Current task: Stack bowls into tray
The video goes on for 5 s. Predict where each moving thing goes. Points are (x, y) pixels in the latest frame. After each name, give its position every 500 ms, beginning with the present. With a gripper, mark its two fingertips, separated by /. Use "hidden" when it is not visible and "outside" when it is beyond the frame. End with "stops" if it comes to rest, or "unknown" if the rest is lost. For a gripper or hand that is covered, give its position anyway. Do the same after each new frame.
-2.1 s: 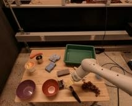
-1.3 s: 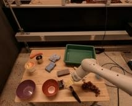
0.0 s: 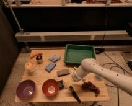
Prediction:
red bowl: (51, 88) (51, 88) (51, 88) (51, 88) (51, 88) (51, 88) (51, 88) (51, 88) (51, 88) (51, 89) (48, 88)
robot's right gripper: (71, 81)/(65, 87) (65, 76)/(59, 83) (59, 72)/(54, 80) (58, 74)/(53, 81) (58, 76)/(53, 84) (57, 78)/(52, 86) (57, 78)/(52, 86) (57, 77)/(51, 87) (56, 79)/(52, 85) (55, 81)/(54, 82) (53, 81)/(53, 81)

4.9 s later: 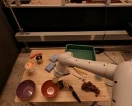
red bowl: (50, 89) (40, 84) (29, 80) (27, 83) (26, 86) (25, 87) (25, 88) stops
robot's right gripper: (54, 81)/(54, 82) (47, 76)/(47, 77) (35, 72)/(35, 73) (33, 75)/(32, 76) (33, 77)/(29, 81) (33, 75)/(24, 85) (33, 75)/(24, 85) (33, 75)/(24, 85) (35, 75)/(26, 85) (36, 76)/(28, 85) (37, 76)/(28, 86)

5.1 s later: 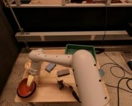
red bowl: (26, 88) (26, 89) (27, 89) (27, 89) (27, 88) (29, 85) (39, 81) (49, 78) (53, 75) (64, 66) (74, 57)
purple bowl: (26, 88) (26, 89) (27, 90) (27, 90) (27, 89) (29, 86) (39, 81) (49, 79) (53, 75) (63, 67) (73, 58)
robot's right gripper: (37, 77)/(28, 86) (35, 79)/(29, 86) (32, 82)/(30, 84) (31, 82)/(30, 83) (31, 80)/(31, 81) (33, 78)/(33, 79) (45, 75)/(45, 75) (57, 74)/(56, 74) (57, 74)/(56, 74) (66, 66)/(65, 66) (79, 59)/(78, 59)

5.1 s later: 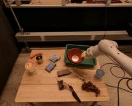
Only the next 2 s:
red bowl: (76, 56) (79, 46) (79, 44) (77, 48) (72, 52)
purple bowl: (75, 56) (79, 46) (79, 45) (76, 49) (72, 53)
robot's right gripper: (82, 57)/(81, 57) (85, 48)/(84, 48) (85, 47)/(84, 46) (82, 52)/(80, 51) (80, 55)/(74, 53)

